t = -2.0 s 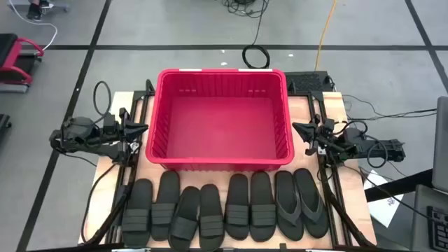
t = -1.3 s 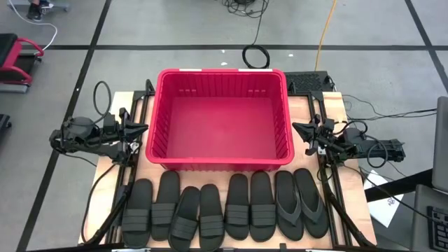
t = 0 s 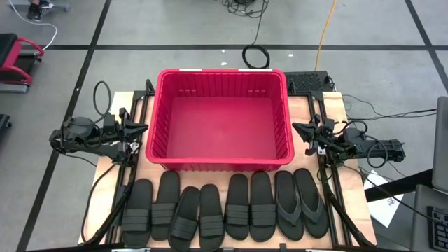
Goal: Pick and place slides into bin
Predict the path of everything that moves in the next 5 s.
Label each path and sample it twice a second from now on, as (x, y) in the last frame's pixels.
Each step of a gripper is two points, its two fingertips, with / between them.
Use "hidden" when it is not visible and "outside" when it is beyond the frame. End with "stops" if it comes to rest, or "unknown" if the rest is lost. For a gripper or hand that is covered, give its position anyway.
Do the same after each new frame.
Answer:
robot's right gripper: (293, 124)/(293, 124) (295, 122)/(295, 122) (298, 119)/(298, 119) (309, 108)/(310, 104) (310, 155)/(308, 150) (315, 186)/(314, 183) (310, 205)/(309, 201) (310, 211)/(310, 208) (307, 215)/(308, 212) (307, 216)/(309, 213) (308, 220)/(308, 220)

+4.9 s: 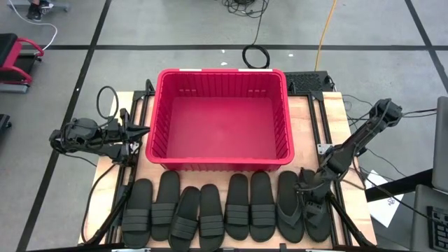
black flip-flop with grey strap: (314, 206) (310, 216) (307, 215) (304, 213) (284, 162) (273, 130) (266, 109) (264, 105) (264, 111) (264, 117) (264, 122)
robot's right gripper: (308, 220)/(308, 220) (314, 223)/(314, 223) (323, 227)/(323, 227) (315, 222)/(315, 222) (284, 170)/(284, 170) (279, 139)/(279, 139) (264, 117)/(264, 117) (256, 114)/(256, 114) (259, 121)/(259, 121) (260, 126)/(260, 126) (259, 128)/(259, 128)

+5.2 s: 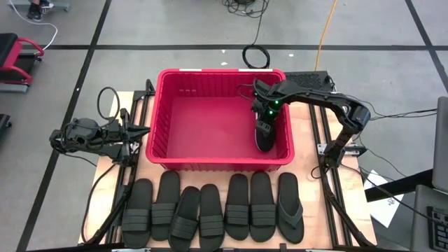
robot's right gripper: (259, 128)/(259, 128) (258, 129)/(258, 129) (257, 130)/(258, 129) (256, 130)/(258, 126) (266, 113)/(267, 107) (291, 123)/(291, 123) (310, 172)/(310, 172) (301, 199)/(301, 199) (299, 211)/(299, 211) (290, 215)/(291, 211) (281, 223)/(284, 217)

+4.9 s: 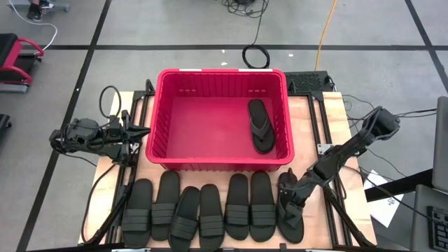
black flip-flop with grey strap: (290, 208) (290, 210) (294, 217) (286, 195) (274, 167) (251, 125) (242, 102) (237, 115) (239, 117) (239, 120) (240, 123)
robot's right gripper: (283, 222)/(285, 217) (281, 221)/(281, 219) (297, 227)/(297, 227) (310, 228)/(310, 228) (285, 182)/(285, 182) (253, 134)/(253, 134) (237, 112)/(237, 112) (233, 123)/(233, 123) (233, 123)/(233, 123) (235, 127)/(235, 127) (238, 130)/(238, 130)

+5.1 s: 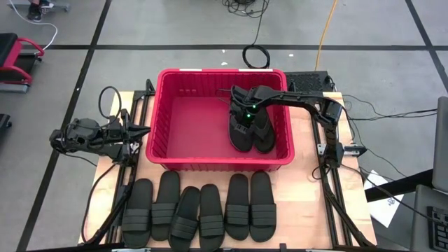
robot's left gripper: (151, 129)/(151, 131) (151, 129)/(151, 131) (151, 129)/(151, 131) (151, 129)/(151, 130) (151, 129)/(151, 130) (150, 128)/(150, 129) (162, 133)/(162, 134) (164, 110)/(164, 112) (205, 150)/(205, 152) (229, 174)/(228, 175) (274, 182)/(274, 183)
robot's right gripper: (239, 130)/(239, 130) (238, 131)/(238, 131) (236, 133)/(239, 129) (233, 125)/(236, 120) (238, 106)/(241, 101) (258, 110)/(258, 109) (267, 124)/(267, 124) (295, 155)/(295, 155) (303, 145)/(303, 145) (298, 129)/(298, 129) (298, 133)/(298, 133)

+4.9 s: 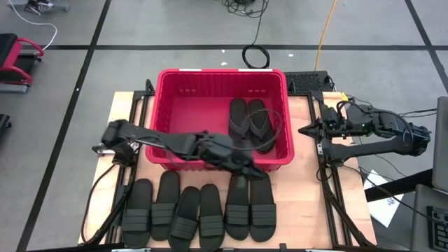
black slide sandal: (262, 206) (262, 206) (262, 206) (262, 206) (264, 208) (267, 212) (269, 219) (232, 187) (206, 120) (210, 93) (225, 112)
robot's left gripper: (268, 177)/(267, 179) (273, 210)/(272, 213) (271, 206)/(269, 218) (267, 202)/(267, 216) (264, 207)/(263, 219) (265, 220)/(265, 220) (266, 232)/(266, 232) (228, 206)/(228, 206) (201, 132)/(201, 132) (209, 106)/(209, 106) (222, 120)/(222, 120)
robot's right gripper: (298, 131)/(298, 131) (298, 135)/(298, 135) (298, 135)/(298, 135) (299, 137)/(299, 137) (300, 139)/(300, 139) (300, 139)/(300, 139) (300, 139)/(300, 139) (299, 138)/(299, 138) (297, 124)/(297, 124) (299, 112)/(299, 112) (299, 112)/(299, 112)

